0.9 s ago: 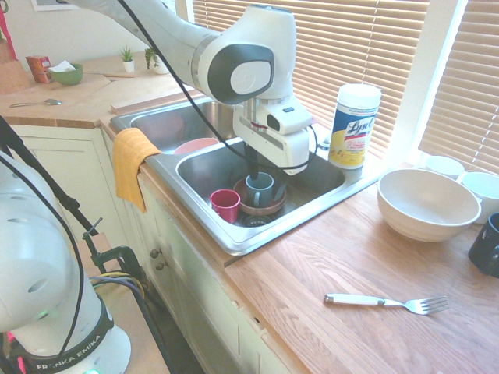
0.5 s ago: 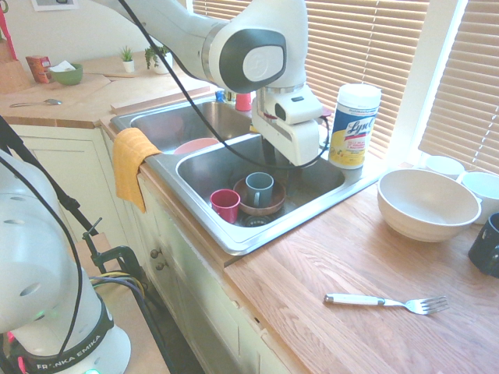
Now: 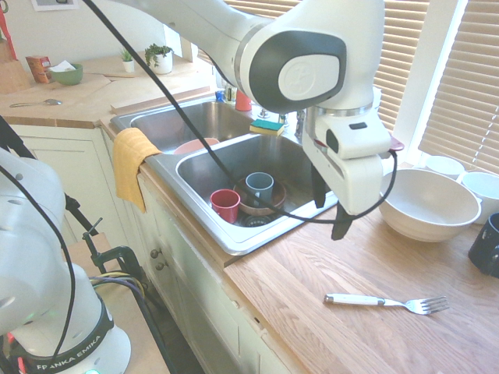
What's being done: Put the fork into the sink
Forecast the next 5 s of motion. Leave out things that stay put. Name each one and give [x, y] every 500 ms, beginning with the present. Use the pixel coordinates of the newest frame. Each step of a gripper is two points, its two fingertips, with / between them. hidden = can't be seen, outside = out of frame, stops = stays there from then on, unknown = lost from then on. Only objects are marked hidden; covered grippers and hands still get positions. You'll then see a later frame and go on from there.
white-handled fork: [388, 302] [388, 302] [388, 302] [388, 302] [388, 302] [396, 279] [388, 208] [309, 150] [282, 173] [274, 191] [274, 199]
gripper: [342, 243]/[324, 212] [357, 312]/[342, 270] [358, 317]/[344, 275] [362, 309]/[350, 277] [364, 309]/[357, 289] [367, 301]/[366, 300] [378, 199]/[378, 199] [293, 145]/[293, 145] [277, 179]/[276, 179] [266, 194]/[266, 194] [264, 203]/[263, 202]

